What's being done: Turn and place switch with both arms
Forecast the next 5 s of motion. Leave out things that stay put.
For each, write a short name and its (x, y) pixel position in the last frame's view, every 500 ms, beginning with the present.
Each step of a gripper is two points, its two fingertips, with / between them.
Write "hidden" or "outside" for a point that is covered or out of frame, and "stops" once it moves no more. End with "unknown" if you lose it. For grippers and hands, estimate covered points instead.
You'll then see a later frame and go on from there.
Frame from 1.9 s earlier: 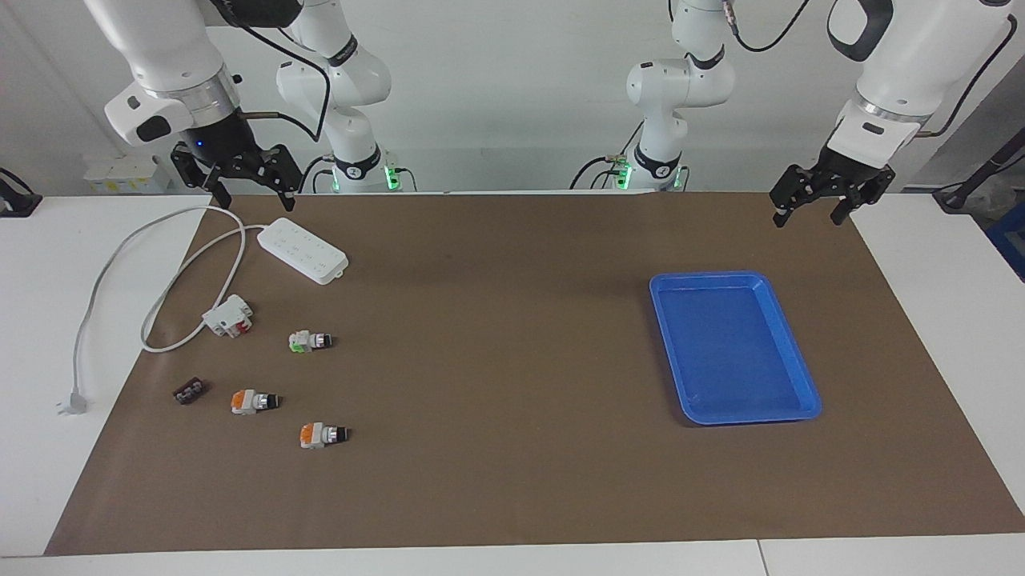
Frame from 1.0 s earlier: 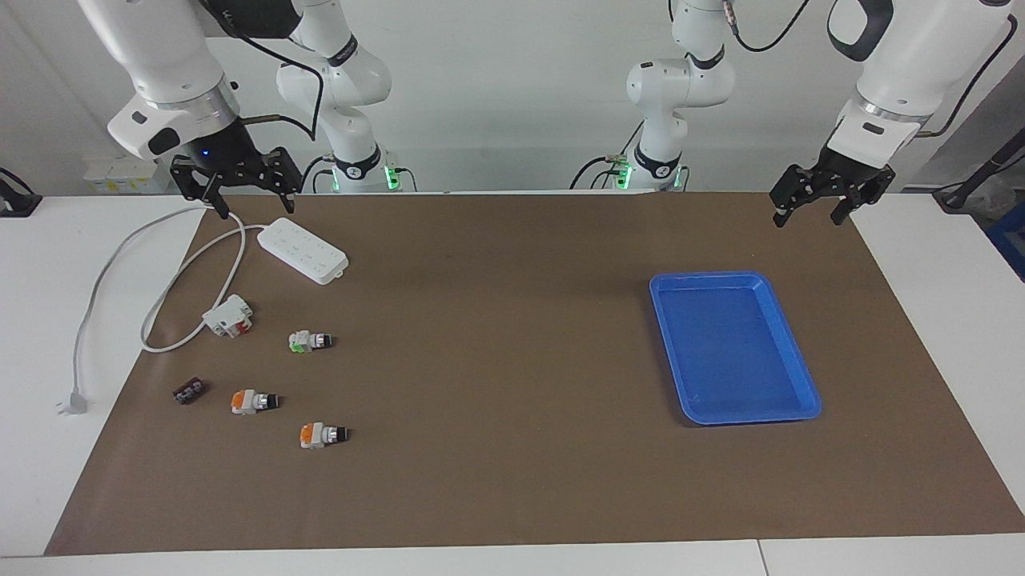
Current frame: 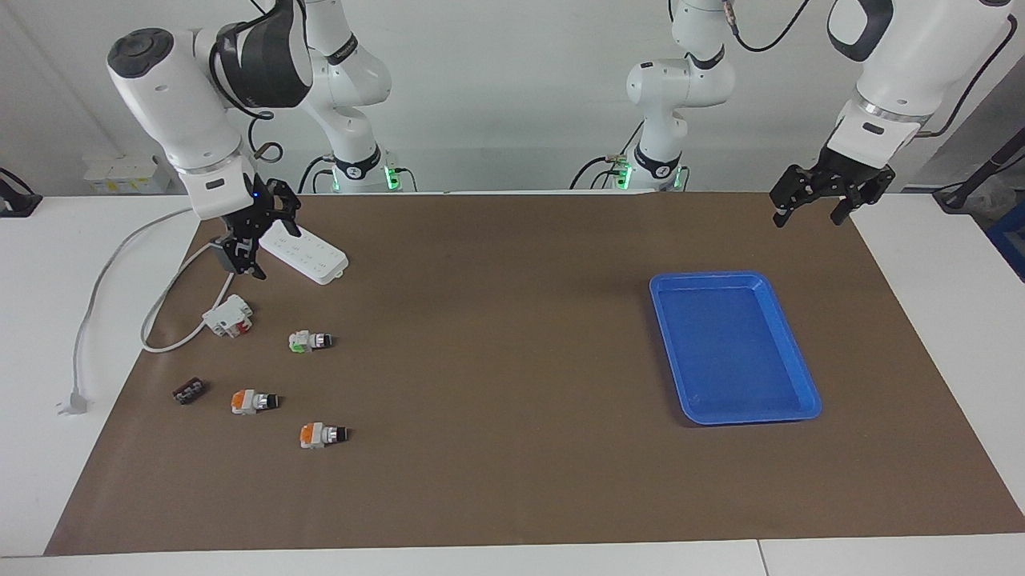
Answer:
green and white rotary switch: (309, 341) (309, 341) (309, 341) (309, 341) (309, 341) (309, 341) (309, 341) (309, 341) (309, 339) (313, 338) (358, 325)
robot's right gripper: (262, 277)/(295, 238) (286, 309)/(300, 267) (290, 337)/(293, 299) (297, 350)/(298, 316) (303, 353)/(302, 320) (307, 358)/(306, 327) (308, 359)/(308, 328) (307, 357)/(307, 329) (305, 353)/(306, 336) (308, 352)/(308, 338) (356, 340)/(357, 326)

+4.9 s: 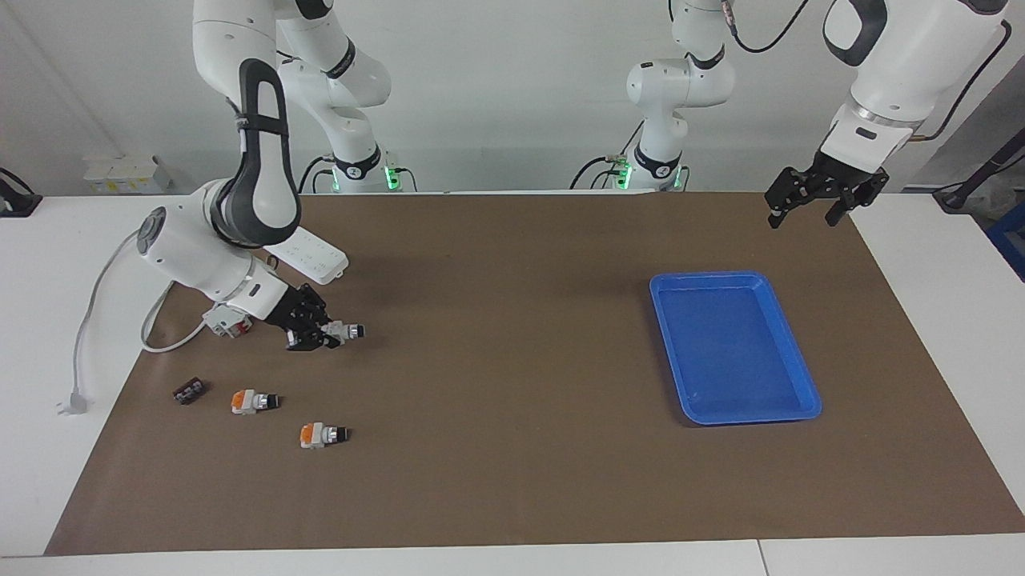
green and white rotary switch: (341, 333) (408, 302) (469, 263) (513, 239) (537, 232) stops
robot's left gripper: (776, 223)/(830, 221) (757, 223)/(811, 222) (695, 225)/(739, 232) (639, 224)/(671, 232) (598, 220)/(615, 226) (579, 219)/(588, 222) (557, 224)/(565, 227) (557, 225)/(563, 227) (558, 225)/(564, 226) (560, 223)/(566, 225) (566, 223)/(571, 225)
robot's right gripper: (339, 345)/(340, 331) (406, 323)/(406, 308) (464, 277)/(462, 264) (513, 254)/(512, 241) (536, 247)/(536, 233) stops

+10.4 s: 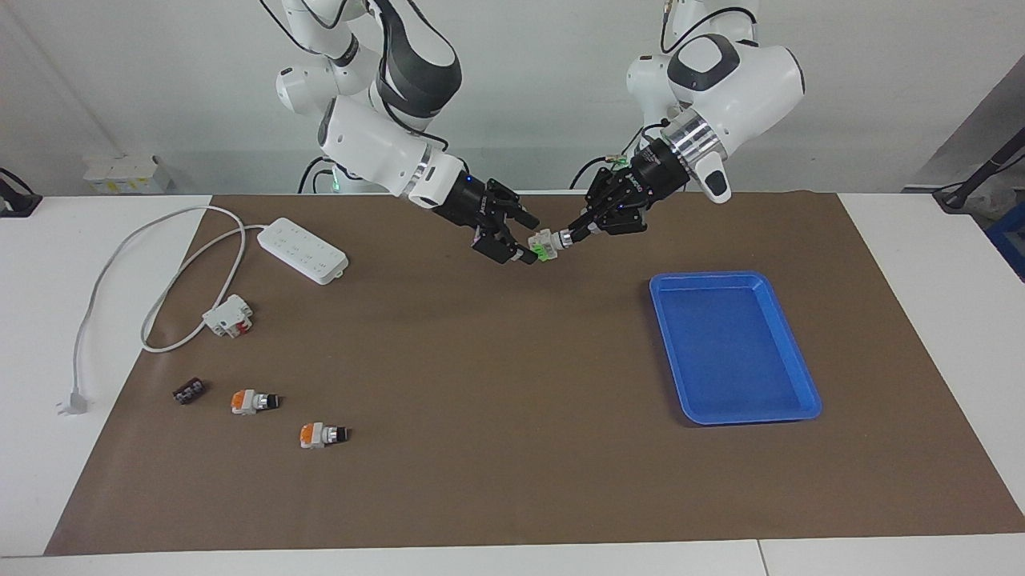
green and white rotary switch: (551, 243) (572, 257) (597, 268) (661, 262) (717, 260) (732, 273) (729, 291) (727, 303) stops
robot's left gripper: (575, 237)/(573, 233) (590, 248)/(588, 245) (614, 255)/(614, 253) (677, 249)/(678, 246) (739, 250)/(743, 248) (743, 262)/(747, 261) (737, 280)/(743, 279) (747, 281)/(768, 278) (757, 257)/(779, 254) (760, 208)/(788, 206) (757, 202)/(808, 198)
robot's right gripper: (536, 258)/(537, 227) (529, 262)/(530, 226) (501, 274)/(500, 241) (448, 283)/(456, 246) (374, 282)/(408, 244) (323, 279)/(381, 258) (303, 265)/(361, 260) (279, 248)/(336, 251) (272, 242)/(329, 244) stops

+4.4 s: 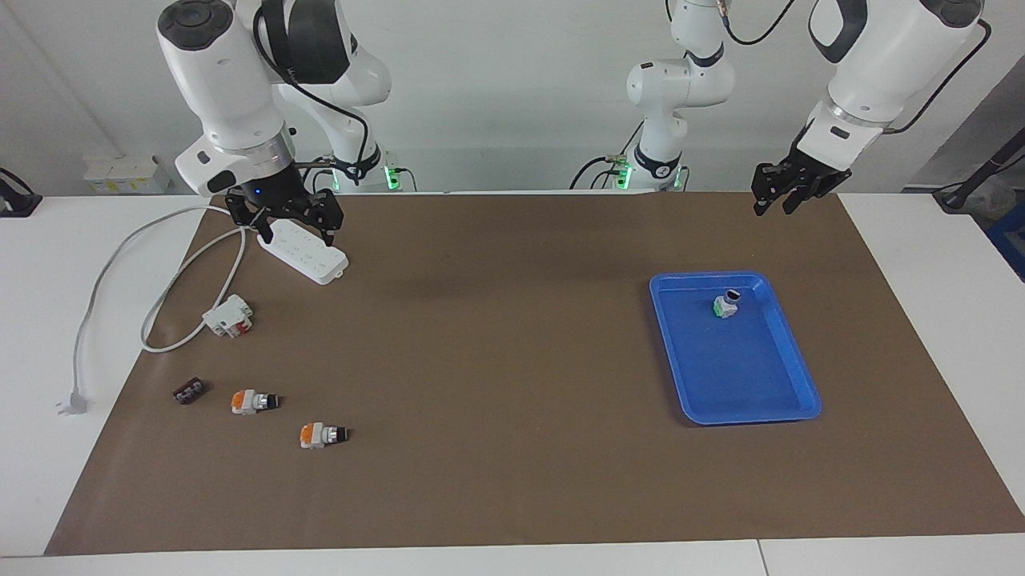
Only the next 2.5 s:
robot's left gripper: (761, 211)/(788, 209) (758, 203)/(803, 199) (762, 209)/(817, 205) stops
robot's right gripper: (273, 240)/(329, 242) (272, 241)/(327, 243) (269, 242)/(326, 244) (252, 246)/(308, 251) stops

